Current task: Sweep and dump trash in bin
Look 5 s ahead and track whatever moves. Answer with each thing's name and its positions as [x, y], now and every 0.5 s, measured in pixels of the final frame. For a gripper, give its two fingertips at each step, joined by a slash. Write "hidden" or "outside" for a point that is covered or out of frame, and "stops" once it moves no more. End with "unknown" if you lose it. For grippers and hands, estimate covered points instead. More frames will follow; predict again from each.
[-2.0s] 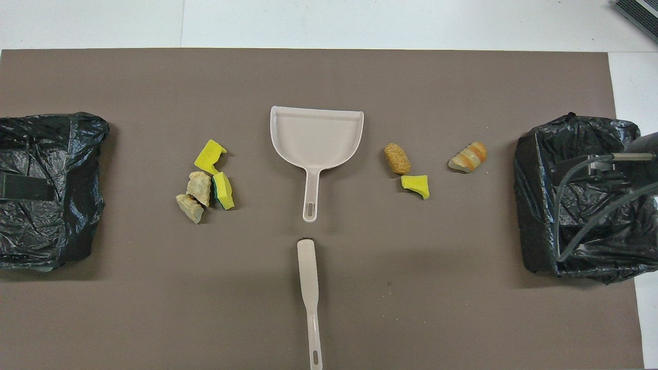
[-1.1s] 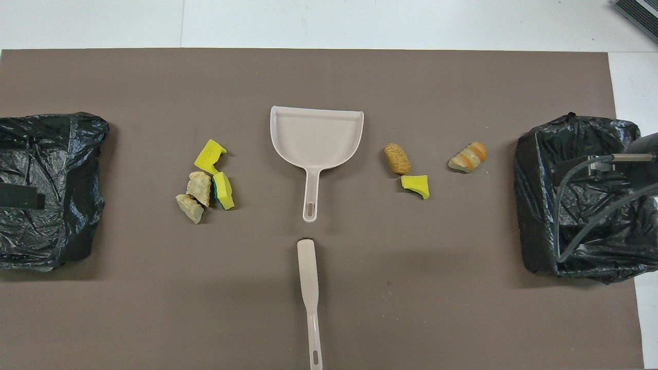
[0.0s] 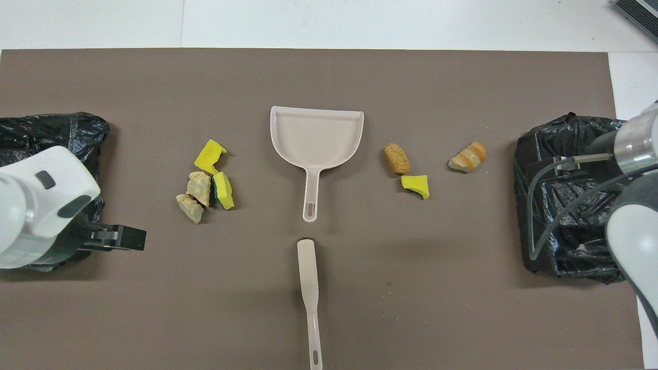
beige dustpan: [316, 146] [316, 146] [316, 146] [316, 146] [316, 146] [316, 146] [316, 146] [314, 145] [313, 143] [321, 144] [331, 165]
beige hand brush: [311, 301] [311, 301] [311, 301] [311, 301] [309, 301] [305, 302] [285, 302] [229, 293] [168, 262] [134, 220] [134, 212]
robot's left gripper: [134, 241]/[75, 239] [229, 258]/[176, 261] [294, 288]/[247, 293] [324, 317]/[283, 319] [329, 322]/[290, 323] [312, 325]/[302, 326] [297, 325]/[286, 326] [235, 317]/[223, 316] [163, 286]/[151, 287] [134, 234]/[122, 236] [145, 235]/[133, 238]
robot's right gripper: [584, 176]/[531, 178] [505, 169]/[459, 172] [425, 172]/[382, 170] [373, 183]/[333, 177] [339, 195]/[301, 189] [325, 194]/[295, 190] [325, 196]/[298, 192] [318, 195]/[306, 194] [320, 189]/[308, 190] [361, 187]/[349, 192] [379, 193]/[372, 204]

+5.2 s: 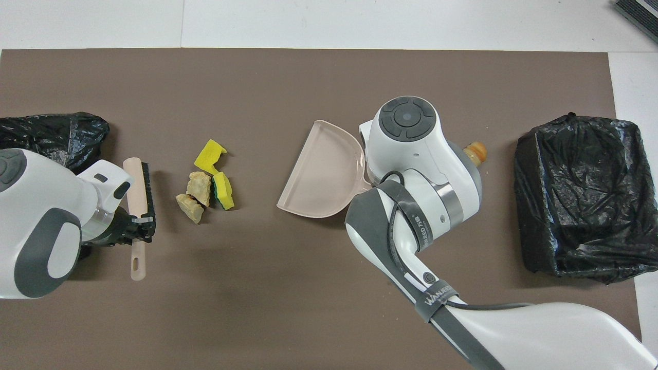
beige dustpan: [334, 175] [332, 196] [329, 199] [331, 205] [330, 210] [328, 211] [328, 212] [328, 212] [328, 212] [329, 212] [334, 213]
beige hand brush: [138, 214] [164, 214] [191, 211] [235, 216] [256, 219] [238, 212] [199, 208] [194, 218] [237, 225] [276, 234] [275, 228]
yellow notched sponge piece: [210, 156] [210, 156] [215, 155] [248, 151] [263, 153] stops
yellow and green sponge piece: [223, 190] [223, 190] [224, 190] [265, 196] [300, 201] [320, 201] [325, 201] [325, 201] [326, 201] [326, 201] [334, 203]
pale bread chunk: [199, 188] [199, 188] [206, 186] [249, 189] [278, 196] [283, 200] [284, 200] [284, 200] [285, 202] [296, 206] [310, 211]
pale croissant piece with striped crust: [189, 208] [190, 208] [202, 205] hidden [214, 194] hidden [215, 194] [217, 194] [252, 185] [287, 184] [306, 188]
robot's left gripper: [147, 236]/[136, 239] [173, 234]/[162, 237] [201, 231]/[191, 233] [246, 235]/[236, 237] [284, 248]/[273, 249] [265, 240]/[254, 242] [188, 222]/[178, 227] [191, 238]/[181, 241] [244, 244]/[234, 246] [285, 254]/[275, 256] [297, 257]/[287, 258]
robot's right gripper: [388, 192]/[383, 203] [388, 194]/[387, 207] [382, 189]/[383, 202] [387, 195]/[388, 207] [385, 200]/[386, 212] [384, 200]/[384, 213] [383, 201]/[384, 213] [383, 201]/[384, 214] [384, 202]/[385, 214] [388, 203]/[388, 215] [393, 203]/[394, 215]

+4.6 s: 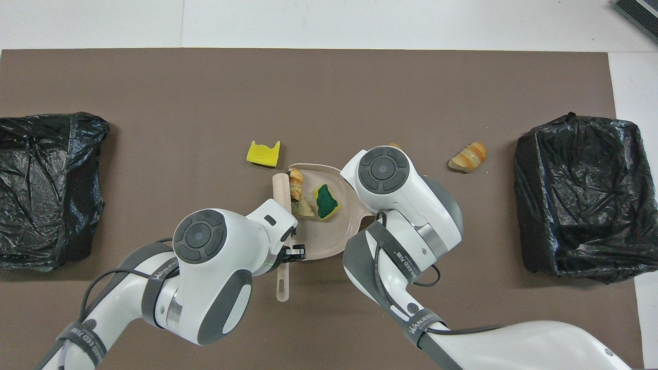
beige dustpan: [330, 212] [335, 213] [339, 214] [343, 215] [344, 216] [341, 216] [335, 213] [331, 211] [333, 210] [339, 205] [365, 188]
beige hand brush: [282, 234] [273, 225] [232, 197] [196, 156] [203, 151] [237, 175] [253, 215] [269, 240] [274, 242] [270, 228] [264, 220]
yellow notched sponge piece: [263, 153] [263, 153] [263, 153] [263, 153] [263, 153] [279, 165] [294, 190] [306, 212] [311, 208] [313, 202] [335, 188]
yellow and green sponge piece: [327, 201] [337, 204] [343, 206] [346, 208] [347, 210] [343, 210] [342, 210] [345, 209] [348, 206] [354, 199] [380, 181]
pale bread chunk: [301, 208] [314, 213] [322, 216] [325, 216] [326, 216] [322, 215] [320, 213] [331, 223] [335, 223] [341, 218] [369, 202]
pale croissant piece with striped crust: [295, 185] [310, 189] [320, 192] [324, 194] [326, 194] [323, 192] [324, 192] [327, 197] [329, 196] [333, 191] [357, 175]
robot's left gripper: [290, 255]/[280, 256] [296, 257]/[285, 257] [228, 221]/[217, 218] [179, 172]/[169, 167] [194, 175]/[185, 170] [224, 198]/[216, 192] [247, 234]/[239, 228] [260, 264]/[251, 259] [274, 267]/[265, 262] [275, 254]/[264, 252] [267, 237]/[255, 238]
robot's right gripper: [388, 203]/[388, 215] [397, 203]/[398, 215] [398, 202]/[399, 214] [402, 212]/[402, 224] [403, 215]/[402, 228] [400, 215]/[398, 228] [395, 214]/[393, 226] [390, 212]/[388, 224] [390, 211]/[389, 224] [401, 201]/[401, 213] [425, 181]/[426, 194]

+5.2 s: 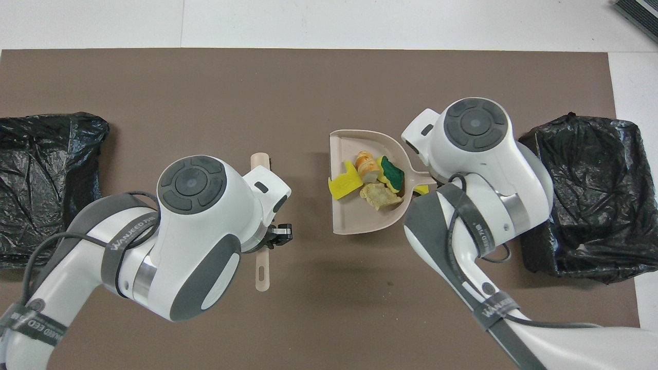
beige dustpan: [375, 182] [450, 169] [542, 159] [616, 171] [643, 196] [657, 208] [653, 200] [640, 192] [649, 191] [611, 196] [547, 193]
beige hand brush: [262, 219] [295, 247] [311, 265] stops
yellow notched sponge piece: [344, 182] [417, 172] [503, 165] [574, 184] [585, 223] [592, 244] stops
yellow and green sponge piece: [391, 175] [465, 162] [552, 149] [629, 161] [640, 190] [654, 202] hidden [610, 194] [600, 203] hidden hidden
pale bread chunk: [379, 196] [454, 184] [544, 175] [621, 187] [586, 195] [564, 198] [564, 198] [564, 198] [564, 198] hidden hidden
pale croissant piece with striped crust: [367, 169] [440, 155] [527, 144] [591, 162] [577, 207] [569, 239] [569, 239] [569, 239] [569, 239] hidden hidden
robot's left gripper: [270, 242]/[258, 243] [302, 269]/[291, 270] [321, 285]/[310, 286] [316, 287]/[306, 288] [328, 284]/[298, 287] [294, 250]/[254, 256] [208, 232]/[165, 237] [143, 223]/[98, 226] [89, 207]/[34, 209] [66, 208]/[6, 211] [63, 210]/[2, 212]
robot's right gripper: [442, 171]/[442, 185] [520, 155]/[522, 168] [617, 141]/[619, 155] outside outside outside outside outside outside outside [623, 219]/[617, 234]

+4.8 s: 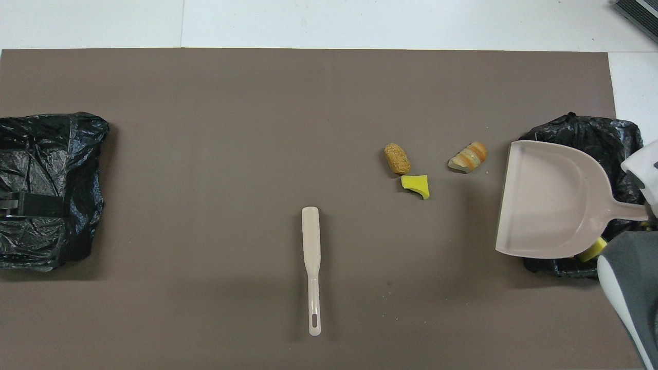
beige dustpan: [566, 201] [519, 181] [462, 167] [391, 162] [332, 155] [315, 144] stops
robot's right gripper: [656, 205]/[654, 221] [581, 224]/[572, 237] [513, 230]/[499, 236] [404, 227]/[389, 227] [338, 216]/[324, 215] [317, 197]/[305, 196] [317, 192]/[304, 190] [333, 181]/[295, 179] [346, 193]/[303, 193] [356, 244]/[312, 247] [344, 280]/[304, 282]

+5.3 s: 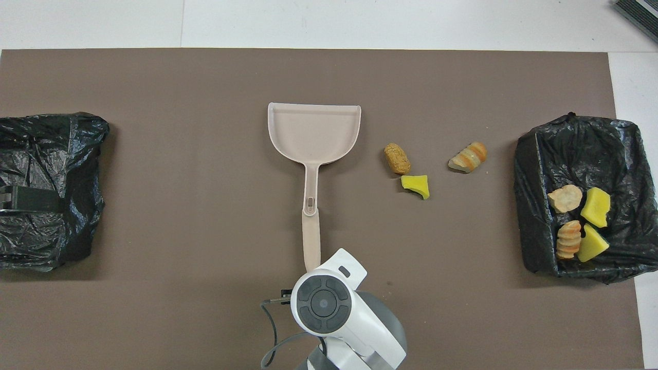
beige dustpan: [314, 142] [314, 142] [314, 142] [314, 142] [314, 142] [314, 142] [314, 142] [314, 142] [313, 142] [300, 147] [275, 143]
beige hand brush: [313, 268] [313, 268] [325, 269] [363, 266] [421, 233] [479, 200] [508, 178] [493, 180] [460, 187] [443, 189] [421, 196]
orange striped croissant piece: [468, 157] [468, 157] [468, 157] [468, 157] [468, 157] [468, 157] [467, 158] [460, 161] [437, 174] [423, 181] [403, 190]
small yellow sponge piece: [415, 185] [415, 185] [415, 185] [415, 185] [415, 185] [415, 185] [415, 185] [415, 185] [414, 186] [403, 192] [385, 191]
robot's left gripper: [58, 205]/outside [58, 205]/outside [56, 187]/outside [95, 161]/[38, 164] [180, 149]/[130, 148] [273, 155]/[231, 156] [305, 165]/[265, 168] [321, 183]/[283, 183] [317, 188]/[286, 188] [304, 195]/[290, 194] [256, 191]/[242, 187]
robot's right gripper: [337, 293]/[300, 294] [334, 298]/[308, 298] [325, 299]/[314, 299] [364, 303]/[353, 302] [428, 265]/[416, 264] [496, 227]/[483, 228] [525, 202]/[514, 204] [510, 203]/[500, 206] [478, 211]/[467, 214] [457, 216]/[447, 218] [430, 225]/[420, 226]

